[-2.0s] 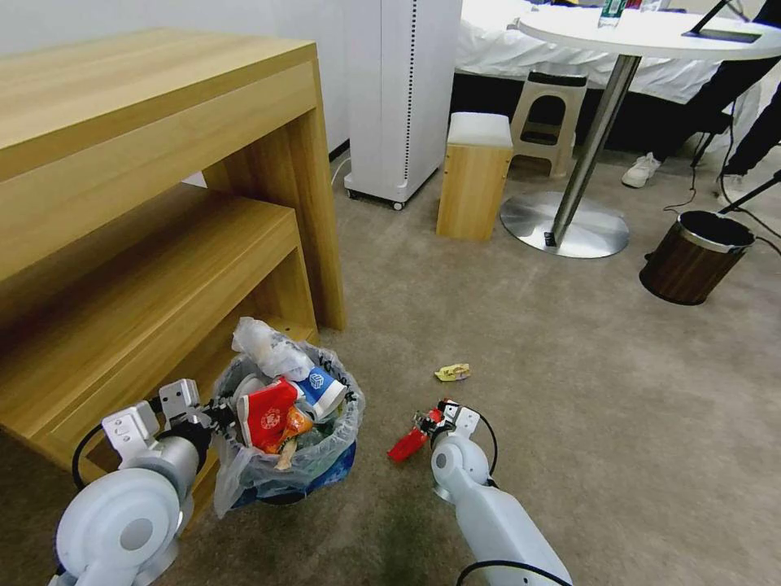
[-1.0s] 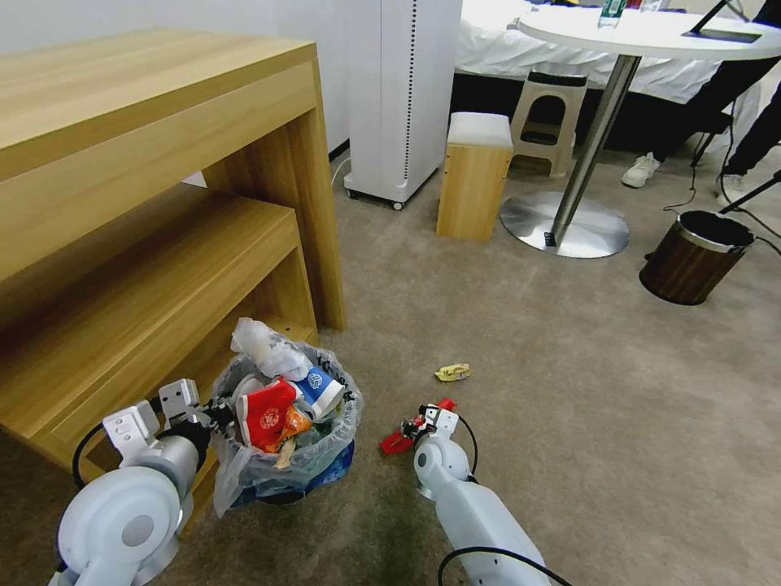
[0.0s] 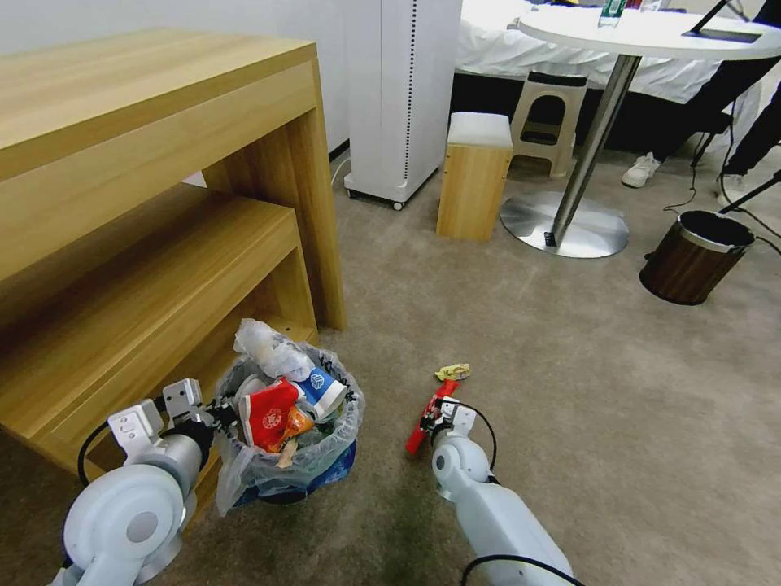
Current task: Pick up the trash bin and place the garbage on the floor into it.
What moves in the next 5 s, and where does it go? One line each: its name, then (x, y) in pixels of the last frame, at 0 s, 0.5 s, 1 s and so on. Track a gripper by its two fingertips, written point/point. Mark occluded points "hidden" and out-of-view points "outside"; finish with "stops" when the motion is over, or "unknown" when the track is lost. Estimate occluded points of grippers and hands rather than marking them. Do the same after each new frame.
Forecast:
blue trash bin with plastic liner: (290, 427) (295, 429) (300, 436) (325, 440) (323, 439) (324, 439) (322, 438) (318, 433) (309, 434) stops
long red wrapper: (432, 416) (446, 383) (422, 333) (347, 352) (322, 386) (318, 396) (316, 399) (312, 389) (302, 399) (301, 405) (300, 410)
robot's left gripper: (230, 397)/(231, 397) (235, 399)/(237, 398) (246, 406)/(248, 405) (269, 405)/(270, 404) (267, 405)/(268, 404) (269, 406)/(270, 405) (267, 405)/(269, 404) (257, 400)/(259, 399) (250, 405)/(251, 404) stops
robot's right gripper: (428, 419)/(424, 417) (448, 378)/(448, 378) (412, 332)/(412, 332) (337, 359)/(337, 359) (329, 396)/(329, 396) (317, 391)/(316, 392) (321, 374)/(310, 395) (371, 319)/(347, 350) (537, 283)/(492, 289) (579, 301)/(531, 305) (568, 311)/(521, 317)

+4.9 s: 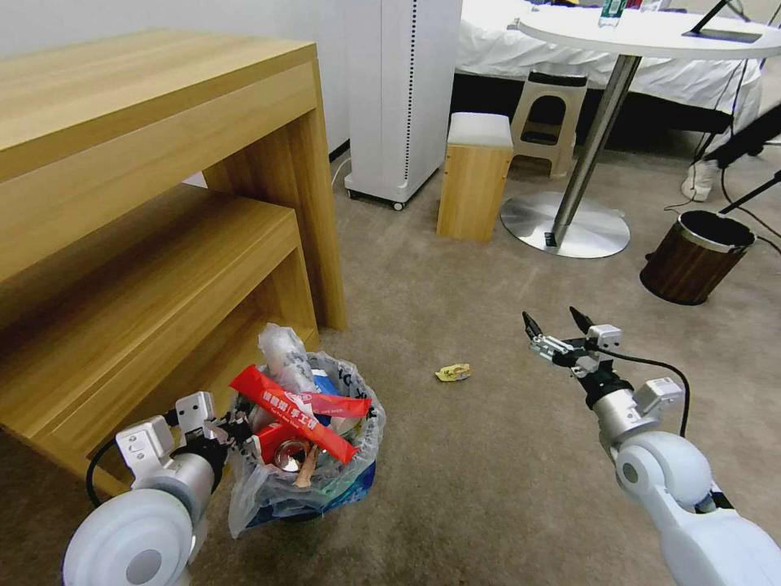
small yellow wrapper: (453, 372) (450, 373) (447, 373) (446, 378) (447, 389) (448, 400) stops
robot's right gripper: (571, 310)/(524, 315) (560, 314)/(514, 321) (555, 317)/(510, 324) (552, 318)/(507, 325) (544, 320)/(499, 328) (530, 351)/(491, 363) (500, 382)/(479, 411) (485, 371)/(464, 397) (471, 385)/(450, 411) (471, 390)/(449, 415) (469, 404)/(455, 420)

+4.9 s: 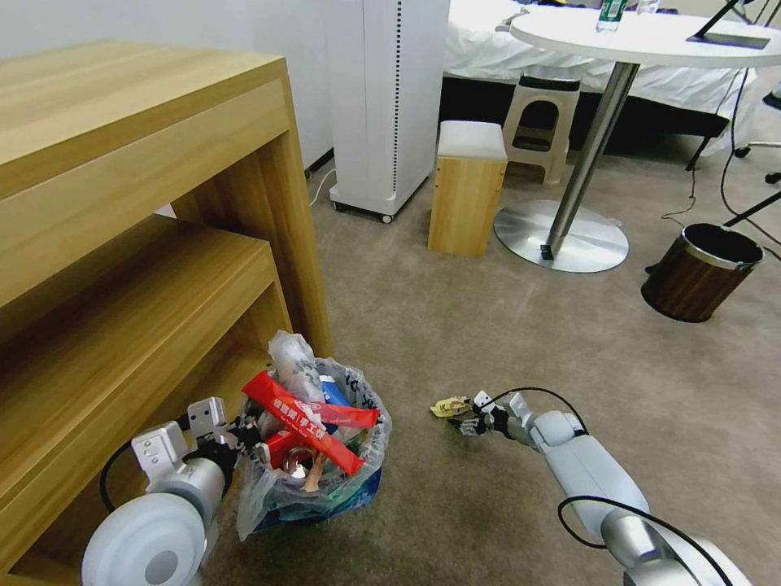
blue trash bin with plastic liner: (315, 444) (314, 445) (314, 445) (322, 450) (333, 455) (337, 457) (337, 457) (337, 457) (333, 454) (342, 446) (344, 446)
long red wrapper: (310, 420) (310, 421) (311, 423) (319, 429) (330, 436) (333, 437) (333, 437) (333, 437) (327, 435) (332, 425) (334, 427)
small yellow wrapper: (450, 407) (444, 381) (437, 355) (403, 357) (362, 379) (342, 402) (332, 428) (321, 454) (316, 452) (317, 461) (323, 463)
robot's left gripper: (255, 414)/(256, 414) (254, 414)/(256, 414) (253, 414)/(255, 413) (261, 420)/(262, 419) (272, 424)/(273, 424) (278, 427)/(279, 426) (279, 426)/(281, 426) (277, 425)/(279, 425) (271, 425)/(272, 425) (281, 425)/(283, 424) (288, 431)/(290, 431)
robot's right gripper: (468, 402)/(451, 422) (470, 405)/(465, 410) (452, 365)/(452, 365) (393, 385)/(393, 385) (361, 390)/(361, 390) (326, 423)/(326, 423) (326, 437)/(328, 446) (334, 413)/(344, 460) (411, 292)/(386, 337) (563, 245)/(513, 263) (560, 247)/(510, 268)

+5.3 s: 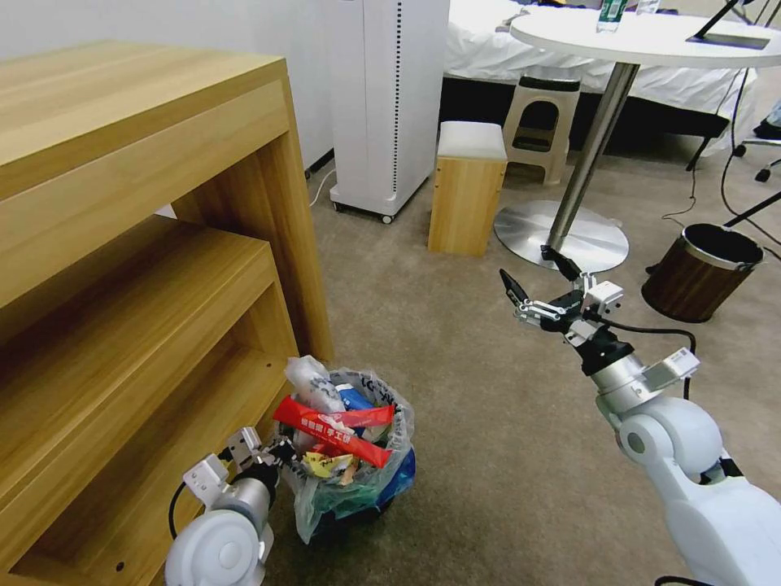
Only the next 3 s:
robot's left gripper: (291, 434)/(292, 433) (293, 432)/(294, 431) (291, 439)/(300, 433) (258, 413)/(296, 397) (227, 402)/(290, 404) (198, 391)/(269, 389) (191, 392)/(262, 387)
robot's right gripper: (552, 252)/(503, 273) (546, 252)/(498, 274) (543, 251)/(495, 273) (537, 262)/(489, 284) (585, 279)/(528, 301) (657, 288)/(587, 305) (701, 312)/(626, 317)

